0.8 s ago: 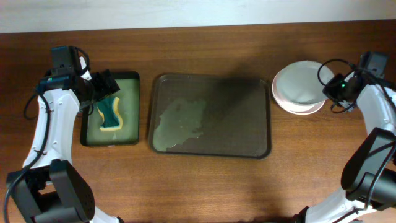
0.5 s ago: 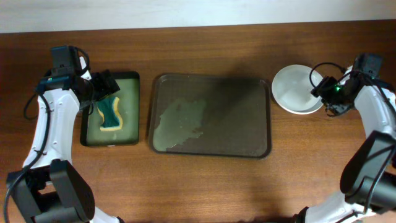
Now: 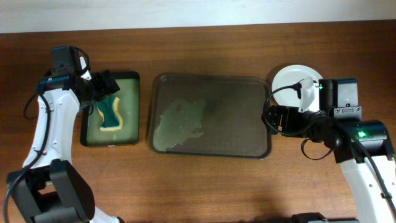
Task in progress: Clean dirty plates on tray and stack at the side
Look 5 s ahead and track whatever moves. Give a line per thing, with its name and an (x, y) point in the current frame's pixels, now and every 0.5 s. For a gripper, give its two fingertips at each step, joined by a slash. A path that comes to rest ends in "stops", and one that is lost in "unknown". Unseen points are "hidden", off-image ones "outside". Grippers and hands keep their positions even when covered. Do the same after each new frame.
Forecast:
robot's left gripper: (89, 100)/(115, 85) (89, 100)/(115, 85) (89, 100)/(115, 85) (89, 100)/(115, 85) (89, 100)/(115, 85) (92, 111)/(118, 96) (112, 110)/(144, 117) (96, 134)/(131, 135) (97, 142)/(131, 141) (92, 144)/(126, 139) (92, 143)/(126, 140)
robot's right gripper: (263, 117)/(292, 119) (270, 127)/(302, 128) (270, 136)/(301, 129) (273, 137)/(305, 132) stops

